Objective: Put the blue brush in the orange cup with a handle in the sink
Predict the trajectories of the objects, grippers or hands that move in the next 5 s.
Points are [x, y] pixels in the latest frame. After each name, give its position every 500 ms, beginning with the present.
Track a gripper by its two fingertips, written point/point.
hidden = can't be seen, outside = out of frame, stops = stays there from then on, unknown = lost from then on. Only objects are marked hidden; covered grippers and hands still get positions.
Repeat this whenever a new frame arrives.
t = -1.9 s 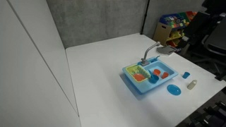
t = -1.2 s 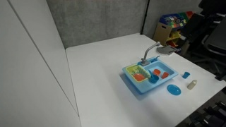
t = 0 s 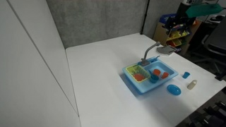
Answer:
gripper: [182, 33]/[168, 35] [186, 38]/[172, 40] [192, 45]/[178, 46] [195, 51]/[181, 52] [195, 52]/[181, 53] [193, 54]/[179, 54] [187, 53]/[174, 52] [181, 54]/[170, 52] [175, 56]/[165, 53] [169, 55]/[159, 52] [166, 56]/[157, 53]

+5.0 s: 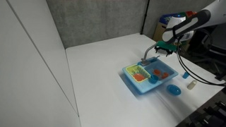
blue brush: [155, 59] [155, 59] [156, 59] [158, 57] [160, 54] [163, 52] [167, 56] [167, 61] [164, 63] [162, 65] [161, 67]
gripper: [166, 56]/[157, 53] [163, 58]/[157, 55] [160, 57]/[158, 56] [159, 54]/[158, 54] [159, 49]/[159, 48] [164, 47]/[163, 47] [168, 50]/[167, 50] [167, 55]/[166, 55] [163, 58]/[162, 58] [161, 59]/[161, 59] [160, 63]/[160, 62]

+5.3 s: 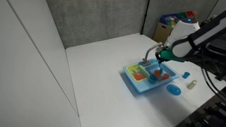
blue brush: [161, 68] [161, 68] [159, 68] [158, 68] [157, 70] [156, 72] stops
gripper: [160, 63]/[159, 63] [160, 63]/[159, 63] [159, 62]/[158, 62] [158, 63]/[157, 62] [158, 64]/[157, 63] [161, 64]/[154, 62] [166, 61]/[155, 59] [173, 57]/[161, 57] [182, 50]/[170, 51] [203, 37]/[188, 40] [224, 23]/[209, 28]

